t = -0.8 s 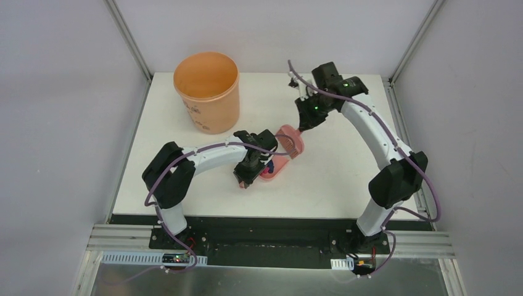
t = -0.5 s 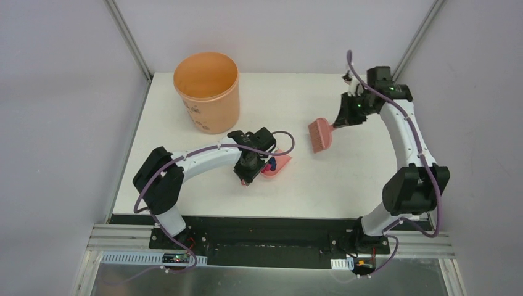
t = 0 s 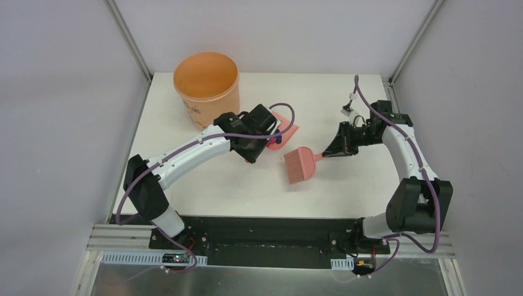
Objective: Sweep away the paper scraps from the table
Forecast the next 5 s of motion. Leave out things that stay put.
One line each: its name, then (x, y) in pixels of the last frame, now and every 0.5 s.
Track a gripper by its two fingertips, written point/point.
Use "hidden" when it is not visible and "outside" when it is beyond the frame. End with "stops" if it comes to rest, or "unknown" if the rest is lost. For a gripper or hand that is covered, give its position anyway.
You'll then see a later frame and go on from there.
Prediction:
pink dustpan: (275, 134) (266, 95) (249, 72) (230, 60) (219, 60) (210, 54) (210, 51) (214, 52) (231, 74) (251, 121) (253, 149)
pink hand brush: (302, 164) (293, 174) (293, 181) (297, 184) stops
blue paper scrap: (278, 137) (268, 100) (251, 75) (231, 60) (217, 62) (207, 64) hidden hidden hidden hidden hidden
magenta paper scrap: (272, 141) (262, 104) (247, 82) (229, 69) (217, 69) hidden hidden hidden hidden hidden hidden
robot's left gripper: (249, 156)/(253, 160) (246, 118)/(251, 121) (218, 99)/(224, 101) (221, 95)/(226, 95) (223, 93)/(227, 91) (222, 81)/(222, 77) (222, 77)/(222, 73) (223, 80)/(223, 77) (243, 99)/(245, 97) (240, 158)/(244, 159) (232, 178)/(236, 180)
robot's right gripper: (324, 154)/(324, 154) (313, 166)/(313, 167) (315, 173)/(315, 173) (319, 165)/(328, 168) (333, 154)/(344, 157) stops

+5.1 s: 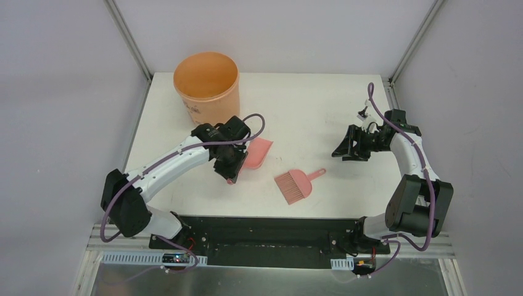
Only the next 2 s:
pink dustpan: (253, 155) (260, 159) (262, 162) stops
robot's left gripper: (231, 178)/(235, 181) (240, 179)/(244, 182) (242, 183)/(246, 185) (241, 183)/(249, 187) (208, 150)/(230, 157)

